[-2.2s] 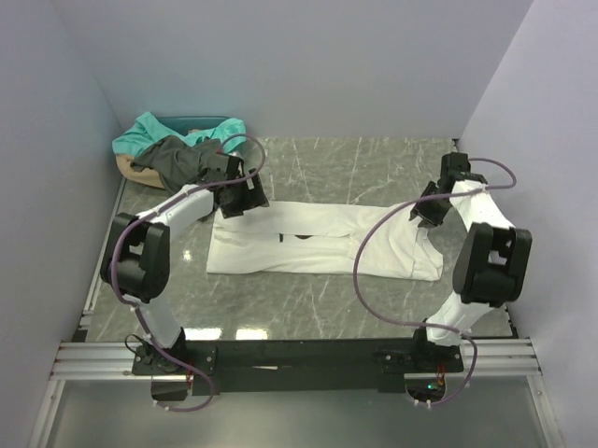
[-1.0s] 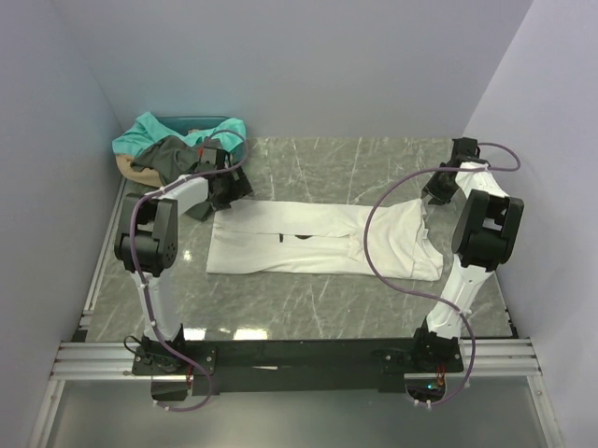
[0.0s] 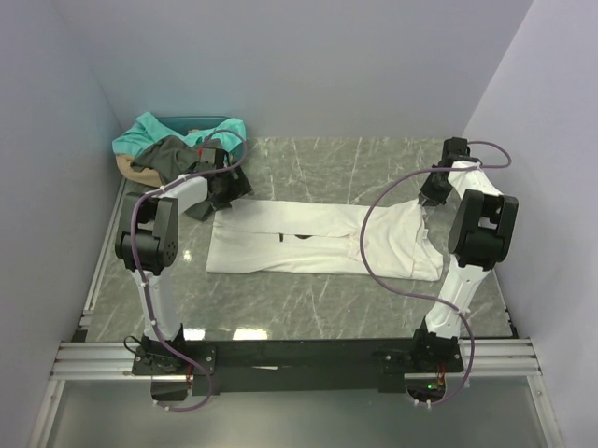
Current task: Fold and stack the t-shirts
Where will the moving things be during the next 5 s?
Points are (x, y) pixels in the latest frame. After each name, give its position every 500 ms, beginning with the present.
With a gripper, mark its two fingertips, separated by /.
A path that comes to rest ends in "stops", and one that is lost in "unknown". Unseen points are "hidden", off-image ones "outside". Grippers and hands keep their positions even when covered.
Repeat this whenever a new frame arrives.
robot's left gripper: (232, 205)/(253, 193) (232, 204)/(253, 191) (230, 205)/(250, 191) (230, 207)/(250, 192) (244, 202)/(268, 191) (249, 219)/(272, 209) (249, 225)/(273, 215) (262, 255)/(286, 244) (264, 258)/(288, 249) (264, 259)/(288, 252) (269, 263)/(293, 257)
robot's right gripper: (419, 202)/(423, 204) (414, 207)/(418, 209) (424, 212)/(424, 212) (427, 211)/(428, 212) (429, 196)/(436, 200) (396, 214)/(403, 218) (394, 213)/(400, 217) (391, 188)/(398, 192) (396, 159)/(403, 163) (387, 207)/(393, 211) (382, 209)/(388, 212)

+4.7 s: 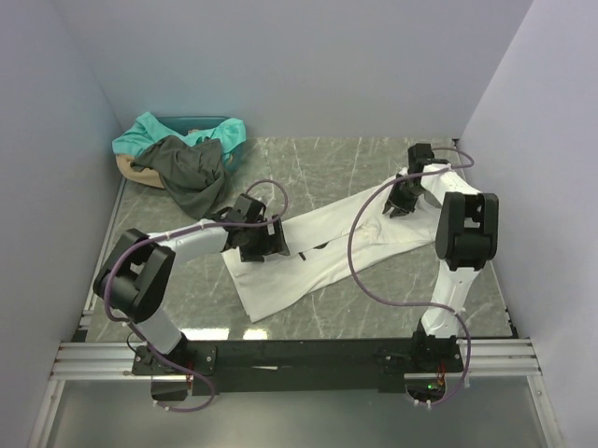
robot's left gripper: (264, 260)/(289, 253) (276, 269)/(300, 264) (296, 293)/(318, 293) (307, 300)/(329, 301) (306, 287)/(330, 290) (304, 290)/(329, 291) (311, 291)/(336, 289) (319, 287)/(345, 286) (300, 267)/(327, 270) (268, 301)/(294, 303) (273, 314)/(298, 315)
robot's right gripper: (383, 213)/(389, 216) (379, 200)/(383, 202) (350, 188)/(354, 190) (331, 184)/(336, 186) (339, 168)/(346, 170) (348, 196)/(354, 198) (346, 195)/(351, 197) (333, 188)/(339, 190) (345, 169)/(354, 172) (360, 267)/(369, 271) (360, 315)/(369, 318)

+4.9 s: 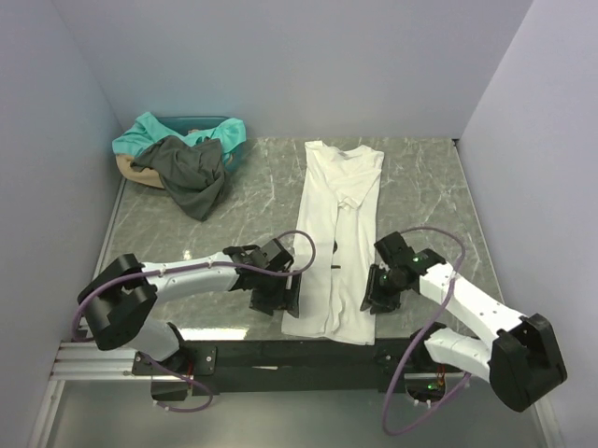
white t-shirt: (337, 243) (337, 243) (337, 243) (337, 243) (337, 243) (337, 241) (338, 233) (339, 222) (338, 213) (338, 204) (338, 203)
robot's left gripper: (273, 313)/(298, 314) (276, 319)/(300, 319) (276, 321)/(300, 323) (279, 324)/(299, 326) (285, 331)/(291, 332) (289, 330)/(289, 330) (291, 313)/(291, 313) (295, 278)/(295, 278) (297, 239)/(297, 239) (302, 207)/(302, 207) (296, 200)/(311, 199)
robot's right gripper: (360, 309)/(369, 312) (361, 332)/(369, 334) (364, 335)/(377, 338) (363, 342)/(375, 345) (364, 343)/(366, 344) (365, 343)/(365, 343) (362, 320)/(362, 320) (371, 283)/(371, 283) (372, 242)/(372, 242) (371, 210)/(371, 210) (370, 209)/(375, 210)

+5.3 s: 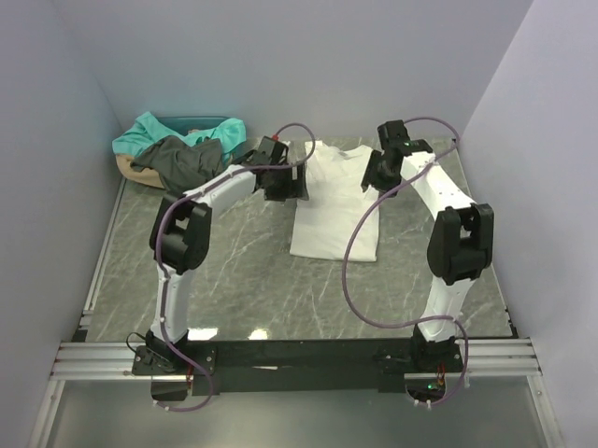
white t-shirt: (338, 203) (338, 203) (338, 203) (338, 203) (338, 203) (338, 203) (338, 203) (338, 204) (340, 210) (340, 220) (341, 230)
robot's left gripper: (287, 200)/(309, 197) (282, 236)/(304, 235) (279, 245)/(301, 243) (278, 248)/(301, 245) (284, 251)/(302, 249) (287, 256)/(301, 254) (288, 252)/(298, 250) (296, 254)/(299, 254) (295, 253)/(295, 253) (290, 274)/(290, 274) (299, 256)/(299, 256)
robot's right gripper: (363, 191)/(379, 196) (363, 237)/(378, 242) (362, 251)/(376, 256) (364, 262)/(376, 267) (368, 262)/(369, 263) (368, 263)/(369, 263) (368, 263)/(369, 263) (368, 263)/(369, 263) (373, 256)/(374, 257) (375, 281)/(376, 282) (381, 266)/(382, 267)

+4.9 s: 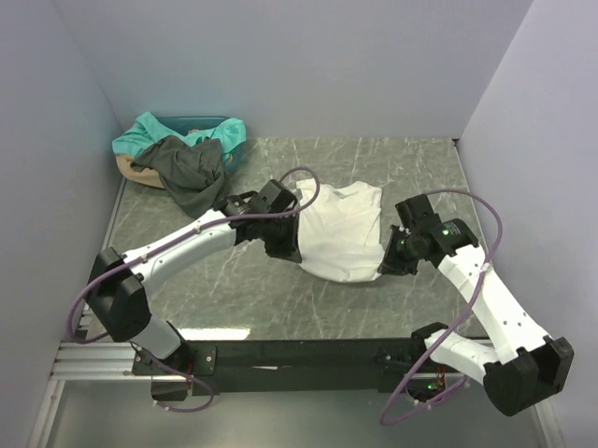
white t-shirt: (340, 231) (343, 224) (346, 218) (345, 212) (344, 212) (344, 204) stops
robot's left gripper: (299, 260)/(299, 260) (306, 227)/(306, 227) (305, 202)/(305, 202) (302, 191)/(302, 191) (301, 190)/(301, 190) (291, 178)/(305, 172) (283, 195)/(303, 187) (295, 202)/(315, 197) (294, 208)/(314, 203) (300, 208)/(312, 204) (307, 208)/(308, 208)
robot's right gripper: (379, 271)/(380, 271) (384, 231)/(385, 232) (383, 200)/(384, 200) (379, 183)/(380, 183) (376, 185)/(377, 185) (371, 166)/(383, 171) (371, 176)/(392, 184) (391, 187)/(409, 198) (386, 192)/(402, 202) (382, 200)/(397, 210) (379, 198)/(392, 208)

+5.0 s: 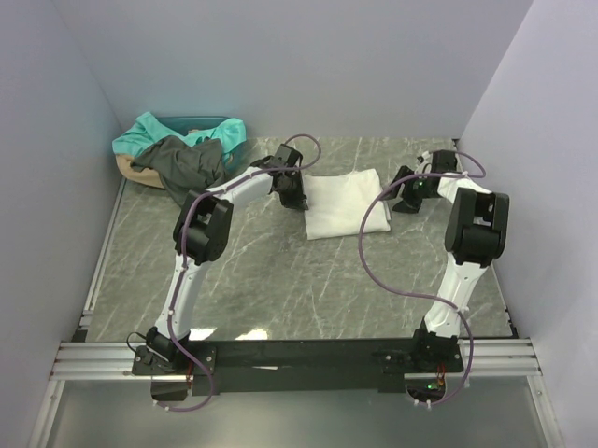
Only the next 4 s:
white t-shirt: (346, 204) (346, 204) (349, 204) (371, 193) (403, 179) (423, 173) (428, 173) stops
robot's left gripper: (307, 208)/(307, 208) (307, 208)/(308, 208) (300, 207)/(322, 200) (287, 199)/(313, 191) (261, 207)/(288, 198) (242, 214)/(270, 203) (233, 211)/(262, 199) (219, 213)/(247, 200) (209, 214)/(238, 200)
robot's right gripper: (378, 198)/(391, 208) (366, 200)/(378, 207) (373, 206)/(373, 206) (396, 187)/(396, 187) (431, 180)/(431, 180) (452, 170)/(452, 170) (446, 162)/(471, 171) (434, 157)/(462, 170) (356, 202)/(386, 207)

